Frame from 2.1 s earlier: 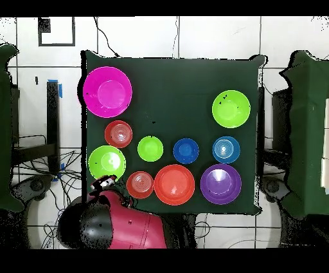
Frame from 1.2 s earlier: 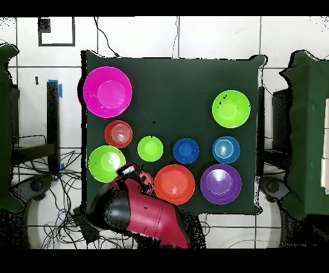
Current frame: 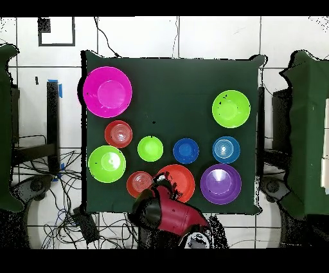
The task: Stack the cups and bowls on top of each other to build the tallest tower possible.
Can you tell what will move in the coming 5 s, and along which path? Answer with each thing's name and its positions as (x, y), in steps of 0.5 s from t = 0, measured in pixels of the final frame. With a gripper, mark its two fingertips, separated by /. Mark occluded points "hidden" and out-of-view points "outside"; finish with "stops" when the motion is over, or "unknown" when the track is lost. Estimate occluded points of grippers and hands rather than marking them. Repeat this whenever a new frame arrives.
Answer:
gripper: (170, 173)/(175, 181) (176, 180)/(181, 188) (175, 172)/(180, 180) (170, 169)/(176, 177) (169, 165)/(175, 173) (174, 164)/(179, 172) (177, 164)/(182, 173) (176, 161)/(180, 169) (170, 148)/(174, 157) (164, 139)/(167, 149) (167, 137)/(168, 146)

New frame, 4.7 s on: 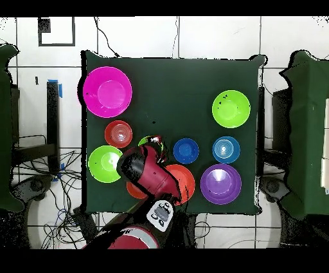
gripper: (165, 138)/(167, 148) (168, 136)/(169, 146) (171, 134)/(171, 143) (168, 129)/(168, 138) (154, 118)/(153, 127) (149, 106)/(147, 116) (153, 98)/(150, 108) (160, 106)/(158, 115) (143, 115)/(143, 124) (128, 116)/(129, 125) (122, 119)/(124, 128)

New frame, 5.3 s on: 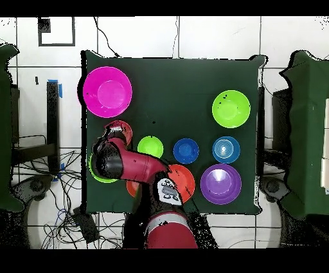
small red ribbed bowl: (140, 185) (140, 185) (140, 185) hidden hidden hidden (141, 202) stops
large red bowl: (174, 184) (174, 184) (174, 184) (174, 184) (174, 184) (174, 184) (175, 184) (177, 183) (180, 182) (181, 182) (183, 182)
gripper: (121, 122)/(123, 131) (116, 129)/(119, 138) (118, 137)/(121, 146) (125, 151)/(130, 159) (135, 166)/(140, 173) (145, 178)/(150, 185) (151, 182)/(155, 190) (152, 180)/(156, 187) (155, 178)/(159, 185) (157, 179)/(161, 187) (159, 180)/(163, 188)

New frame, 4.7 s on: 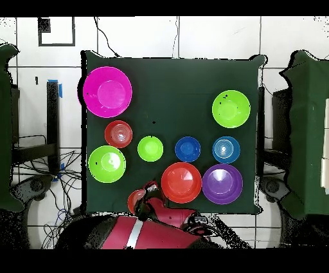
large red bowl: (181, 182) (184, 182) (186, 181) (188, 179) stops
gripper: (157, 180)/(161, 187) (161, 181)/(165, 189) (163, 179)/(167, 187) (164, 172)/(167, 180) (165, 162)/(167, 171) (166, 149)/(168, 158) (166, 145)/(168, 154) (169, 141)/(171, 150) (166, 138)/(169, 147) (157, 134)/(160, 143) (155, 132)/(158, 141)

